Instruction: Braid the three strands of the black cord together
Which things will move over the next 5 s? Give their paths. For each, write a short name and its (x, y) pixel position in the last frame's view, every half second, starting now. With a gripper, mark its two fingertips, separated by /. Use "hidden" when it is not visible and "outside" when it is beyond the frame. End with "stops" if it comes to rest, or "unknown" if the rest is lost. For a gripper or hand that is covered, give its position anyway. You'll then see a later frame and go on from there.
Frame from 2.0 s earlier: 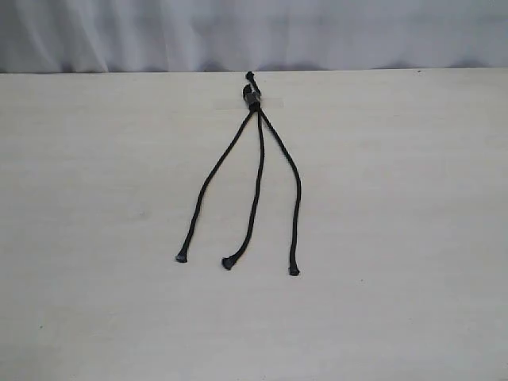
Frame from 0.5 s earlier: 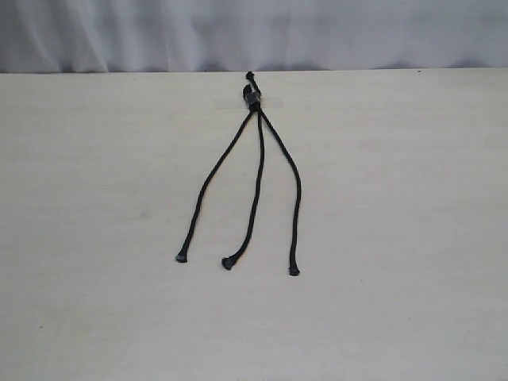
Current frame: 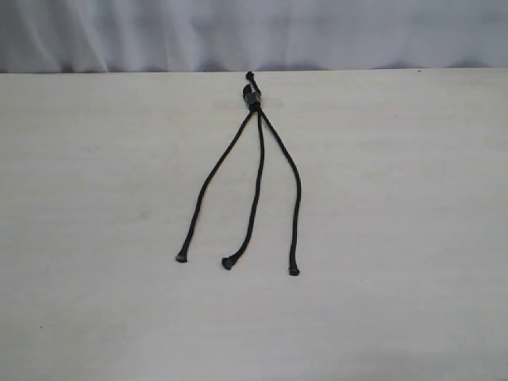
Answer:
black three-strand cord: (251, 176) (251, 176) (251, 176) (251, 176) (239, 169) (230, 164) (230, 167) stops
robot's left gripper: outside (158, 154)/(159, 154) (238, 222)/(258, 236) (249, 239)/(255, 244) (206, 181)/(207, 181) (135, 161)/(136, 162) (137, 187)/(138, 188) (122, 188)/(144, 197) (102, 103)/(107, 105) (62, 86)/(63, 86) (62, 86)/(62, 86)
robot's right gripper: outside (432, 190)/(435, 189) (426, 194)/(429, 193) (426, 191)/(429, 191) (425, 190)/(429, 190) (425, 190)/(428, 190) (425, 188)/(428, 188) (408, 183)/(411, 183) (228, 225)/(251, 213) (167, 238)/(196, 223) (190, 239)/(199, 234)

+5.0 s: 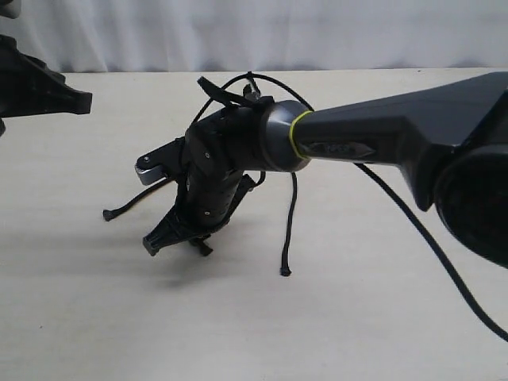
black three-strand cord: (232, 169) (242, 157) (259, 161) (265, 168) (265, 168) (265, 168) (265, 168) (262, 167) (250, 161) (236, 164) (242, 171)
robot's left gripper: (62, 86)/(62, 86) (62, 86)/(62, 86) (62, 86)/(62, 86) (65, 87)/(65, 87) (159, 104)/(190, 118) (246, 187)/(270, 206) (271, 232)/(293, 251) (276, 245)/(277, 246) (193, 158)/(194, 159) (151, 196)/(151, 196) (218, 243)/(219, 244)
robot's right gripper: (190, 239)/(199, 234) (277, 142)/(280, 140) (368, 141)/(371, 140) (375, 207)/(390, 202) (409, 78)/(414, 77) (470, 81)/(474, 81) (470, 78)/(474, 78) stops

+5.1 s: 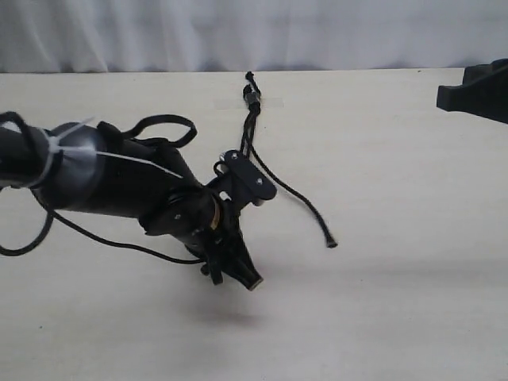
robot's left gripper: (229, 248)/(230, 249) (168, 181)/(169, 181) (138, 212)/(157, 223) (117, 94)/(121, 95) (70, 80)/(70, 80) stops
robot's right gripper: (470, 76)/(474, 76) (470, 76)/(474, 76) (426, 104)/(429, 104) (246, 187)/(273, 174) (176, 231)/(206, 214) (197, 234)/(200, 232) (271, 167)/(273, 165) (294, 199)/(296, 197) (239, 230)/(241, 227) (288, 185)/(290, 183) (315, 205)/(330, 196)

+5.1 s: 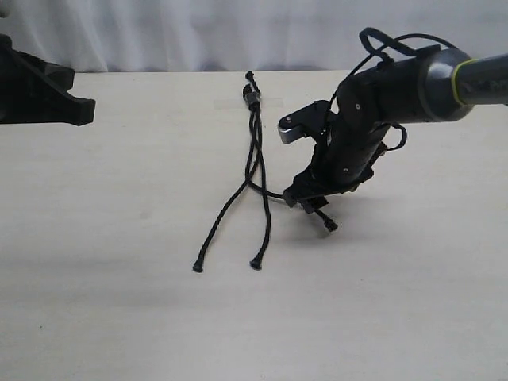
robot's left gripper: (70, 79)/(70, 79) (71, 75)/(71, 75) (71, 75)/(71, 75) (71, 75)/(71, 75) (71, 75)/(71, 75) (71, 75)/(71, 75) (71, 75)/(71, 75) (65, 75)/(65, 75) outside outside outside
robot's right gripper: (307, 208)/(338, 191) (374, 54)/(378, 52) outside (490, 222)/(493, 220) (490, 221)/(494, 220) outside outside stops

